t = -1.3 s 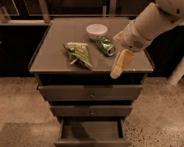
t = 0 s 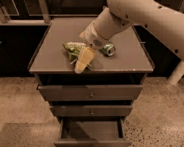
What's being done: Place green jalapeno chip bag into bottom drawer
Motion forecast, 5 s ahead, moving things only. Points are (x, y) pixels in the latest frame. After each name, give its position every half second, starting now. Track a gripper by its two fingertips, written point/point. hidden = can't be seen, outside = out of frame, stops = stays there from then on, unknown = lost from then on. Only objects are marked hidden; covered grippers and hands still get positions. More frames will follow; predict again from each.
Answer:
green jalapeno chip bag: (79, 54) (79, 54) (79, 54) (79, 54) (77, 54) (74, 54) (72, 54) (81, 61) (89, 67) (97, 73) (101, 81)
robot gripper: (78, 72)/(80, 36) (79, 75)/(84, 40) (78, 75)/(85, 43) (78, 72)/(84, 46) (77, 66)/(81, 51) (77, 60)/(78, 56) (77, 60)/(78, 56) (86, 63)/(87, 59) (94, 68)/(95, 64) (102, 73)/(104, 69) (107, 82)/(109, 77)

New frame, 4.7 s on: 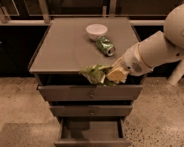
green jalapeno chip bag: (99, 75) (102, 88) (106, 107) (107, 115) (109, 118) (112, 126) (111, 132) (109, 134) (108, 131) (108, 132) (108, 133)
robot gripper: (105, 75)/(106, 71) (108, 89)/(110, 85) (111, 111)/(113, 107) (111, 119)/(113, 115) (112, 122)/(114, 119) (114, 129)/(115, 126) (112, 134)/(113, 132) (110, 136)/(111, 134) (109, 132)/(110, 130) (109, 133)/(110, 130) (109, 134)/(110, 131)

